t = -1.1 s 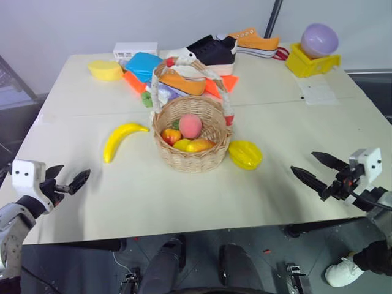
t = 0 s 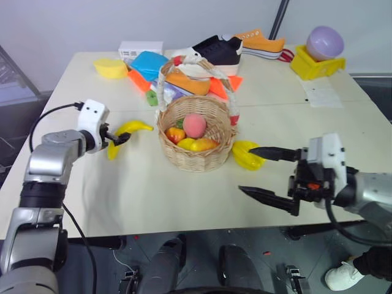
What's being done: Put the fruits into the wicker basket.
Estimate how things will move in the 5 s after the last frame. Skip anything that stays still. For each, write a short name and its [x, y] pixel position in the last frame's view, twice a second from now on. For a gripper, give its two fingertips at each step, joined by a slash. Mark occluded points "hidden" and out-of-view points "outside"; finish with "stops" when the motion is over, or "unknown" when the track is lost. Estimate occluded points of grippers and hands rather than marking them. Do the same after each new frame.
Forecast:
yellow banana: [123, 135] [127, 132] [127, 118] [179, 119] [203, 130] [202, 130] [197, 130] [197, 130] [197, 130] [220, 122] [252, 111]
yellow starfruit: [247, 154] [247, 154] [247, 154] [247, 154] [247, 154] [249, 154] [233, 151] [190, 125] [183, 125] [204, 116] [232, 103]
wicker basket: [194, 125] [194, 125] [194, 125] [194, 125] [194, 125] [194, 125] [194, 125] [194, 125] [194, 125] [216, 116] [245, 104]
left gripper: [110, 126]/[130, 134] [122, 130]/[134, 136] [121, 113]/[133, 123] [166, 107]/[178, 124] [184, 116]/[196, 139] [185, 129]/[195, 154] [162, 128]/[173, 149] [155, 129]/[168, 151] [161, 129]/[174, 150] [166, 127]/[179, 148] [169, 126]/[182, 147]
right gripper: [238, 187]/[248, 151] [226, 190]/[236, 153] [243, 180]/[254, 146] [246, 167]/[261, 142] [243, 161]/[261, 143] [239, 164]/[255, 145] [229, 158]/[245, 142] [184, 133]/[202, 109] [203, 129]/[223, 106] [246, 115]/[261, 103] [279, 99]/[285, 96]

